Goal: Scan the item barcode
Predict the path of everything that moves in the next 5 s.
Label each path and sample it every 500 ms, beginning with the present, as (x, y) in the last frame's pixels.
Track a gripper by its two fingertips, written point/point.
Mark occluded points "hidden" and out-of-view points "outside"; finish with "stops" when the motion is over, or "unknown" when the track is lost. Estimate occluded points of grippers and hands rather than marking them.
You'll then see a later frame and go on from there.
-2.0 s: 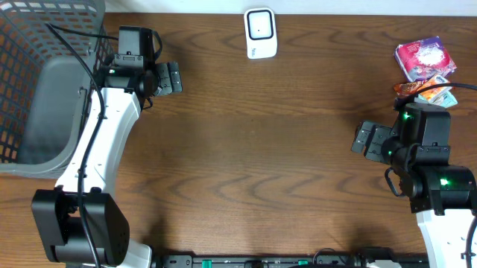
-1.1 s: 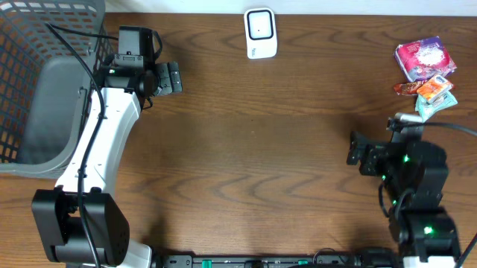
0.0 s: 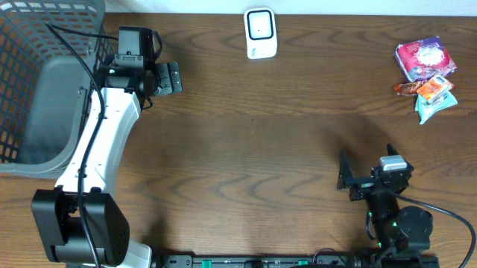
right gripper: (342, 150)/(388, 144) (341, 153)/(388, 146) (342, 150)/(390, 145) (344, 148)/(391, 146) (345, 152)/(391, 150) (346, 152)/(391, 150) (350, 150)/(396, 151) (351, 150)/(397, 151) (349, 150)/(394, 151) stops

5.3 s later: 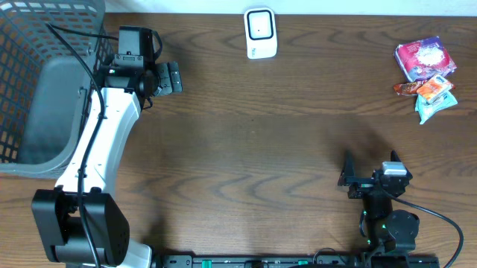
left gripper: (124, 79)/(170, 77) (124, 79)/(170, 77) (124, 79)/(170, 77) (124, 79)/(170, 77) (124, 79)/(170, 77) (124, 79)/(170, 77) (124, 79)/(170, 77) (127, 77)/(174, 76) (130, 84)/(176, 85) (135, 97)/(181, 102) (140, 111)/(185, 118)

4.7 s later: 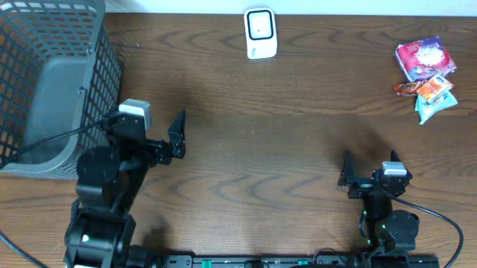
left gripper: (139, 103)/(184, 109) (140, 116)/(186, 123) (140, 124)/(185, 134) (136, 130)/(182, 139) (132, 136)/(177, 143) (128, 140)/(173, 145) (125, 145)/(168, 147) (121, 150)/(164, 150) (124, 150)/(167, 150) stops

